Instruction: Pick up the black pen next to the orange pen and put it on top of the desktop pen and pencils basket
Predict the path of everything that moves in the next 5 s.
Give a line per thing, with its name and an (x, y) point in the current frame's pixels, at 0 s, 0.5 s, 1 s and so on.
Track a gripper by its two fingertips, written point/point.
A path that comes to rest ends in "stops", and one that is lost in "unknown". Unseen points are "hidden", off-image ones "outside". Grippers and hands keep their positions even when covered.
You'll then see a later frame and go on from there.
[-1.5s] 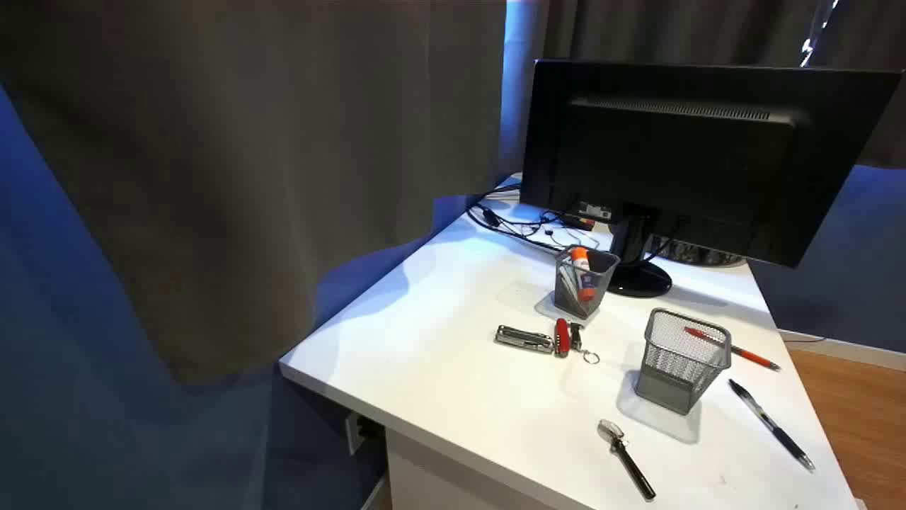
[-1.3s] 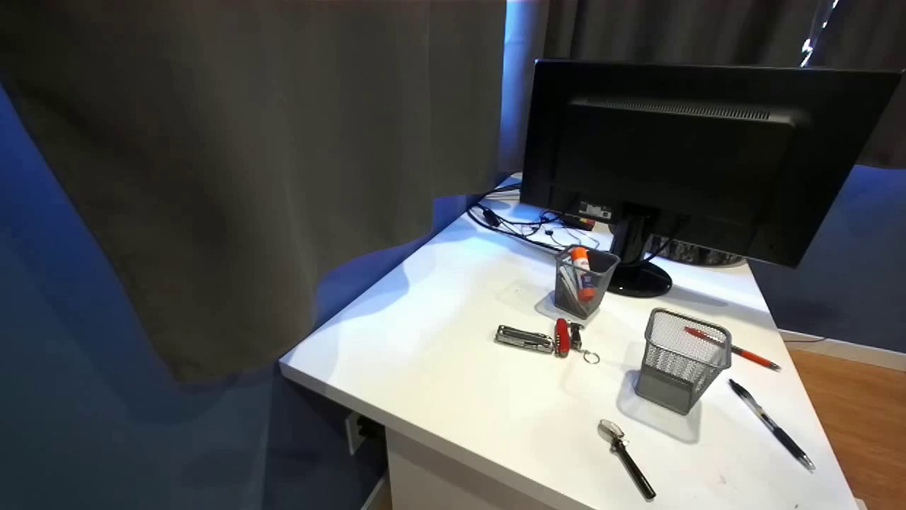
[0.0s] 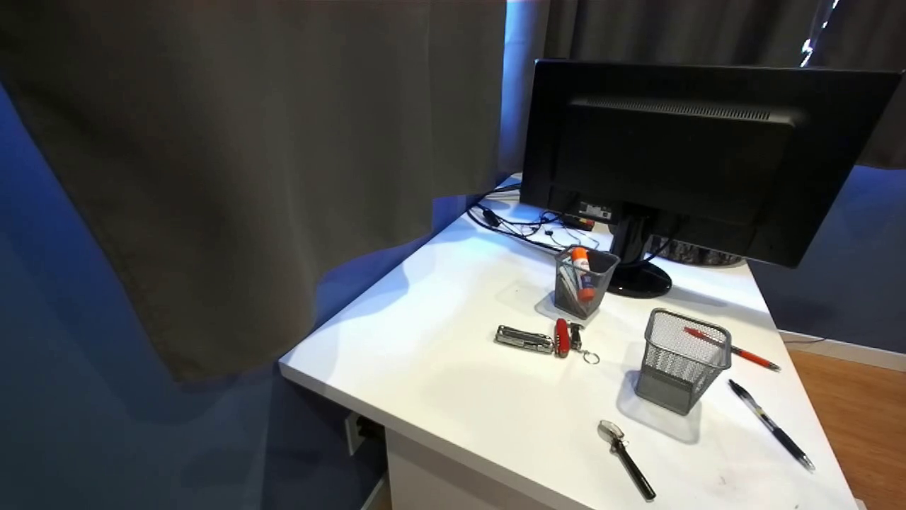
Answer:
black pen: (772, 425) (772, 425) (772, 425) (772, 425) (772, 425) (772, 425) (772, 425) (770, 424) (767, 422) (767, 420) (780, 406)
gripper: outside outside outside outside/(895, 404) (841, 404)/(818, 424) (813, 419)/(788, 435) (804, 426)/(783, 438) (808, 419)/(779, 433) (797, 430)/(783, 437) (788, 431)/(778, 436) (786, 430)/(781, 433)

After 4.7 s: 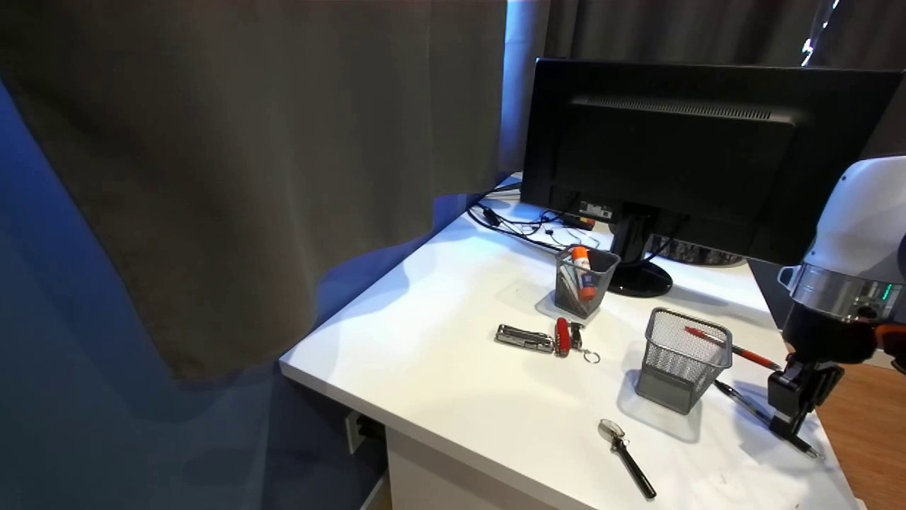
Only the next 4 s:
black pen: (767, 419) (792, 394) (815, 366) (815, 329) (757, 316) (727, 324) (697, 331) stops
gripper: (786, 431)/(779, 434) (796, 422)/(791, 425) (842, 377)/(838, 380) (846, 330)/(845, 335) (776, 320)/(776, 324) (732, 333)/(733, 338) (716, 337)/(716, 342) (715, 340)/(715, 346) (708, 324)/(709, 345)

